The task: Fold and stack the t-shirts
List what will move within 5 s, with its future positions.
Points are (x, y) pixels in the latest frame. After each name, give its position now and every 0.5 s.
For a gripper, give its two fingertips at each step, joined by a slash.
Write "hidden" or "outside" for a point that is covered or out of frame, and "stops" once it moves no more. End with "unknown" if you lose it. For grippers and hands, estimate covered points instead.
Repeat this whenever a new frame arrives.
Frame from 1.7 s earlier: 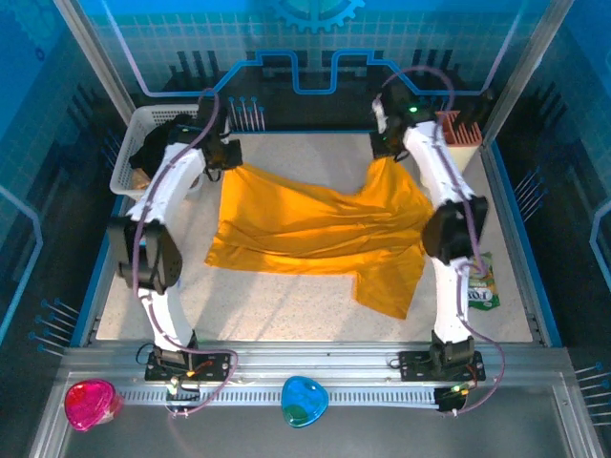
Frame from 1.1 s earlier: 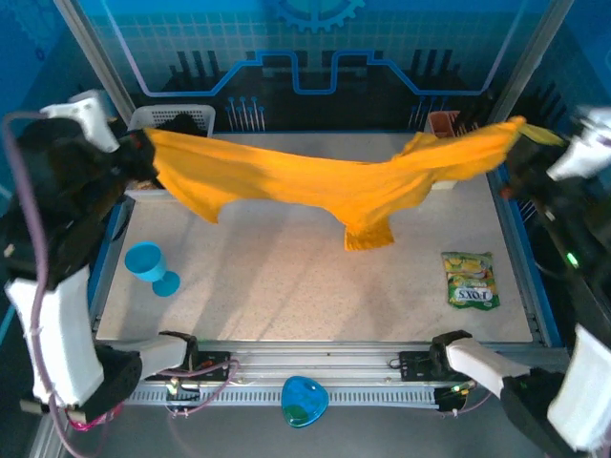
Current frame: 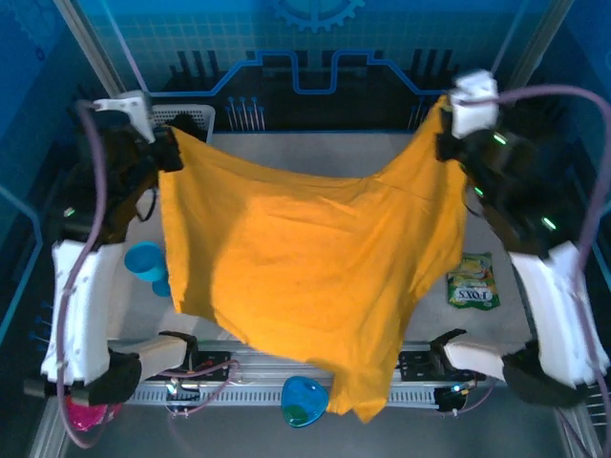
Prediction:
orange t-shirt: (315, 258) (319, 232) (321, 226) (321, 225) (323, 231) (325, 238) (326, 242) stops
robot's left gripper: (168, 133)/(168, 133) (242, 154)/(243, 154) (230, 143)/(230, 143) (220, 149)/(221, 149) (218, 162)/(218, 162) (215, 172)/(215, 172) (217, 197)/(219, 196) (201, 206)/(218, 201) (216, 189)/(225, 186) (220, 193)/(229, 191) (220, 193)/(229, 191)
robot's right gripper: (449, 103)/(450, 102) (374, 114)/(375, 114) (389, 139)/(389, 139) (406, 130)/(407, 130) (412, 163)/(412, 163) (418, 182)/(419, 182) (418, 211)/(418, 212) (403, 247)/(413, 250) (378, 208)/(387, 210) (369, 209)/(378, 210) (369, 210)/(376, 211)

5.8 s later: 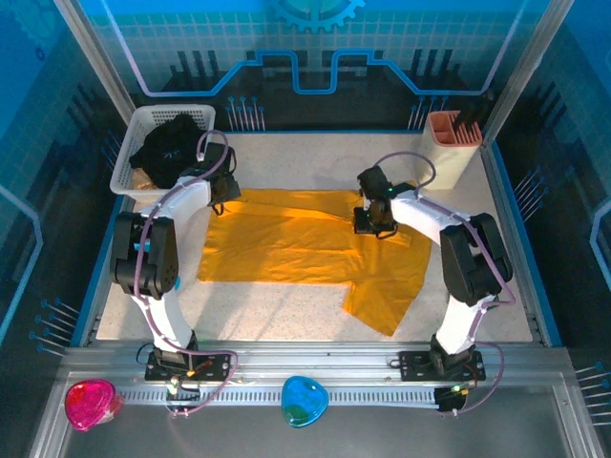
orange t-shirt: (326, 243) (326, 243) (326, 243) (326, 242) (328, 241) (329, 238) (331, 234) stops
robot's left gripper: (220, 194)/(226, 192) (220, 195)/(226, 193) (235, 199)/(236, 198) (234, 219)/(235, 219) (227, 213)/(229, 213) (223, 213)/(225, 213) (196, 185)/(213, 181) (196, 285)/(210, 276) (209, 284)/(220, 275) (212, 281)/(219, 276) (210, 269)/(210, 269)
robot's right gripper: (364, 229)/(364, 229) (357, 239)/(363, 239) (369, 223)/(374, 224) (396, 215)/(400, 215) (394, 203)/(397, 204) (396, 188)/(400, 189) (391, 183)/(402, 185) (383, 219)/(397, 219) (383, 222)/(397, 221) (383, 222)/(397, 222) (385, 215)/(401, 204)

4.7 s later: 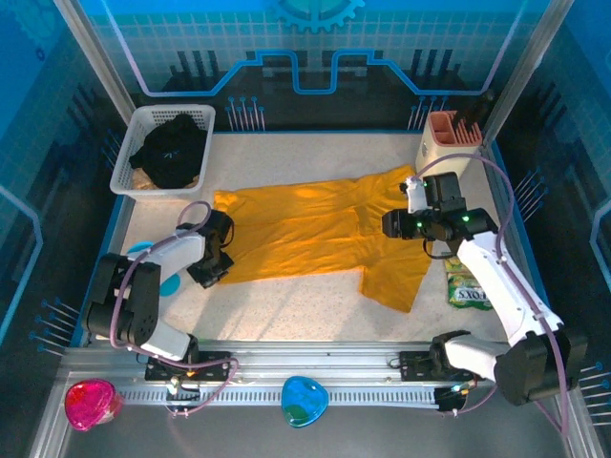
orange t-shirt: (329, 231) (327, 230) (327, 230) (327, 230) (328, 233) (324, 228) (324, 216) stops
robot's left gripper: (213, 280)/(216, 278) (209, 263)/(209, 263) (212, 259)/(212, 258) (212, 256)/(212, 256) (210, 255)/(210, 255) (206, 257)/(206, 257) (204, 235)/(204, 235) (208, 235)/(208, 235) (204, 236)/(214, 232) (198, 226)/(227, 212) (202, 229)/(233, 215)
robot's right gripper: (384, 223)/(398, 222) (382, 238)/(396, 218) (406, 321)/(401, 299) (400, 318)/(397, 303) (403, 308)/(403, 308) (409, 269)/(409, 268) (404, 200)/(405, 200) (391, 185)/(391, 184) (387, 188)/(390, 181) (380, 181)/(399, 180) (368, 218)/(381, 224)

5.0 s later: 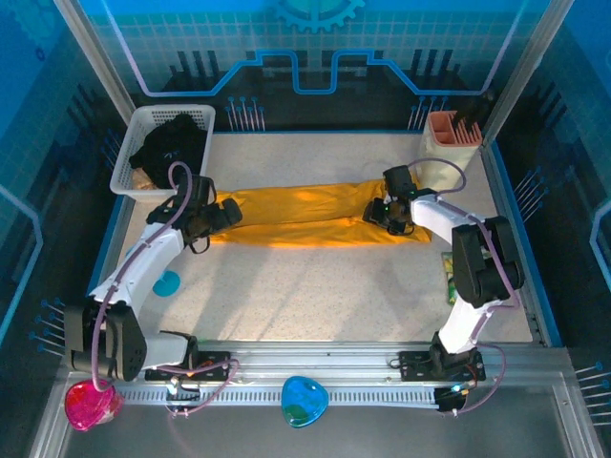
orange t-shirt: (324, 214) (324, 214) (324, 214) (324, 214) (322, 215) (313, 225) (311, 235) (317, 239) (317, 239) (330, 230) (335, 229)
robot's left gripper: (202, 229)/(232, 214) (204, 231)/(235, 217) (209, 233)/(238, 220) (242, 206)/(248, 205) (256, 207)/(256, 207) (241, 238)/(242, 238) (274, 275)/(277, 274) (287, 255)/(300, 252) (262, 282)/(272, 280) (272, 289)/(281, 286) (310, 291)/(318, 290)
robot's right gripper: (368, 219)/(381, 224) (368, 215)/(370, 216) (347, 185)/(359, 190) (360, 184)/(374, 188) (380, 222)/(383, 223) (375, 204)/(377, 205) (350, 173)/(352, 173) (353, 167)/(355, 168) (342, 245)/(342, 245) (339, 232)/(339, 232) (359, 222)/(359, 223)

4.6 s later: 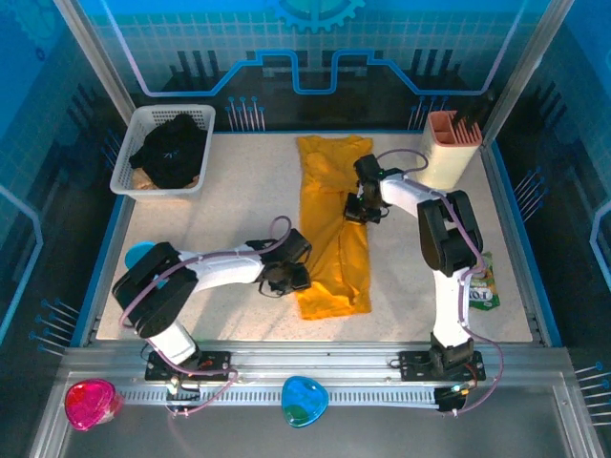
robot's left gripper: (296, 289)/(304, 287) (304, 294)/(314, 293) (295, 283)/(318, 282) (286, 277)/(310, 275) (278, 284)/(302, 283) (277, 285)/(301, 284) (273, 288)/(298, 286) (277, 255)/(305, 261) (299, 273)/(301, 289) (307, 316)/(300, 337) (314, 319)/(307, 338)
robot's right gripper: (351, 221)/(351, 222) (363, 235)/(364, 235) (355, 255)/(371, 252) (365, 312)/(383, 310) (358, 313)/(367, 313) (352, 311)/(352, 311) (327, 317)/(341, 313) (358, 268)/(373, 261) (372, 319)/(370, 293) (373, 340)/(367, 319) (374, 333)/(371, 314)

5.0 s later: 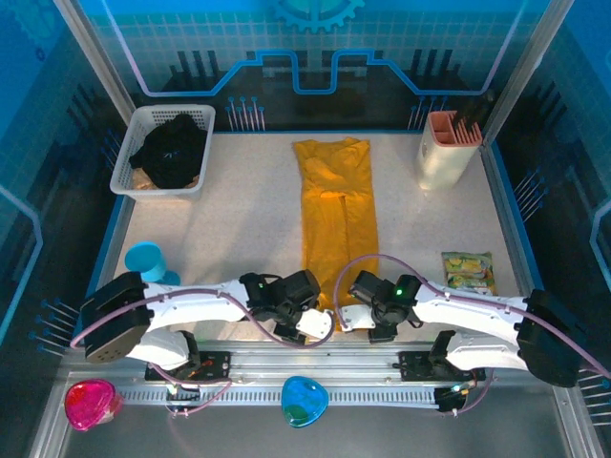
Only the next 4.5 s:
orange t-shirt: (337, 235) (337, 235) (338, 237) (339, 230) (339, 210) (339, 206) stops
robot's left gripper: (314, 316)/(307, 338) (312, 317)/(306, 334) (312, 321)/(311, 322) (310, 306)/(310, 306) (308, 269)/(308, 269) (314, 220)/(315, 220) (312, 212)/(316, 220) (303, 185)/(319, 212) (302, 212)/(309, 248) (312, 250)/(305, 282)
robot's right gripper: (374, 334)/(371, 314) (373, 334)/(370, 317) (373, 332)/(372, 322) (371, 319)/(371, 318) (373, 258)/(373, 258) (370, 214)/(370, 214) (364, 213)/(365, 211) (362, 200)/(374, 183) (372, 244)/(375, 221) (375, 274)/(372, 255)

